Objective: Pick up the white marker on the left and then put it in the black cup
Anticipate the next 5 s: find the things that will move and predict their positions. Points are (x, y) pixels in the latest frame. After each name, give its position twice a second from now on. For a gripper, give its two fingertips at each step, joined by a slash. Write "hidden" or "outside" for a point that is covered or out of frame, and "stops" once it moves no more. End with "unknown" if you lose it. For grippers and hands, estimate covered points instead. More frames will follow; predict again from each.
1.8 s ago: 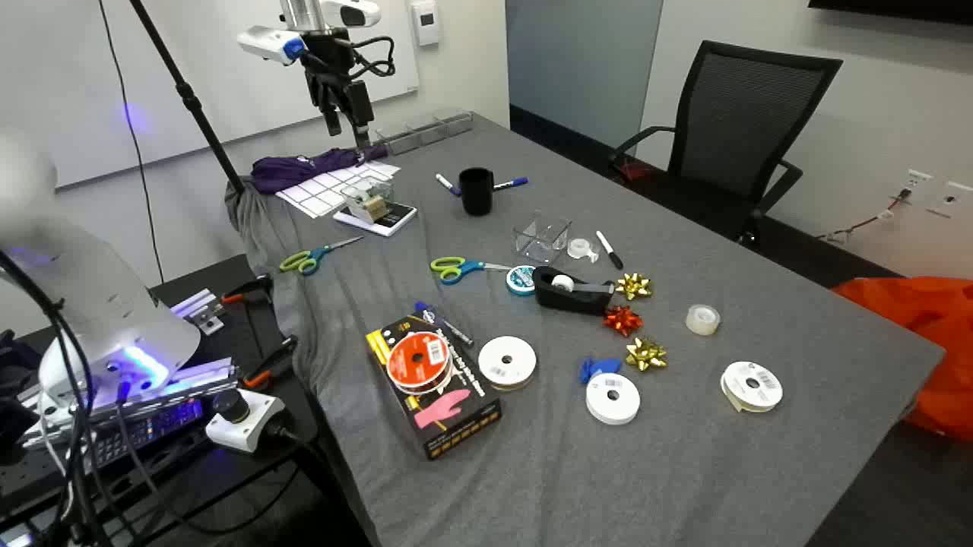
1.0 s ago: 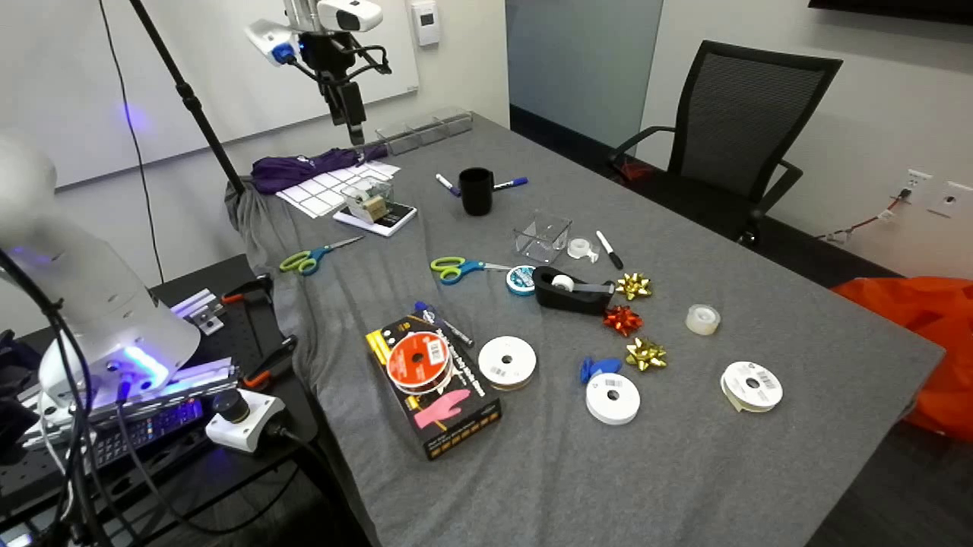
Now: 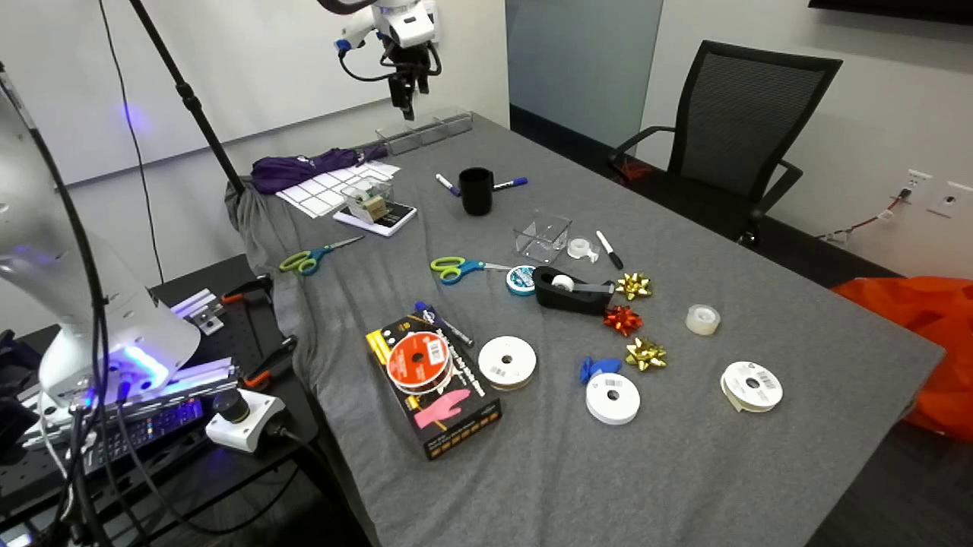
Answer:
gripper: (412, 117)/(423, 93) (424, 130)/(445, 109) (436, 134)/(458, 114) (430, 133)/(453, 115) (420, 147)/(445, 134) (423, 163)/(450, 154) (429, 172)/(455, 164) (432, 181)/(458, 172) (437, 185)/(456, 178) (439, 186)/(456, 180) (445, 188)/(452, 185)

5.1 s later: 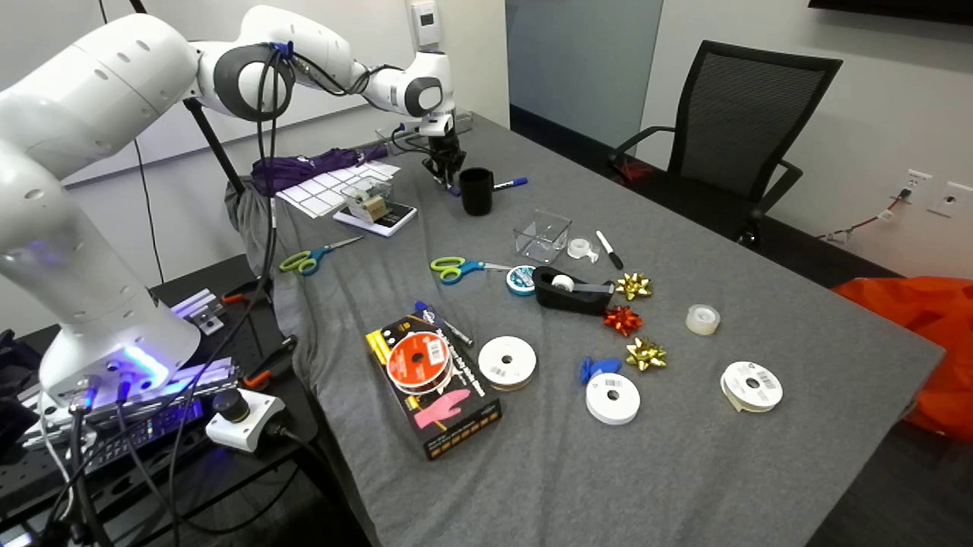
white marker with blue cap: (447, 185) (447, 184) (450, 157) (453, 128) (446, 129) (442, 131) (448, 133) (463, 147) (471, 169) (472, 180) (473, 181)
gripper: (446, 188)/(451, 186) (447, 185)/(451, 184) (446, 153)/(450, 151) (449, 125)/(454, 123) (440, 128)/(444, 126) (436, 124)/(441, 122) (440, 126)/(445, 124) (457, 139)/(463, 137) (463, 162)/(469, 159) stops

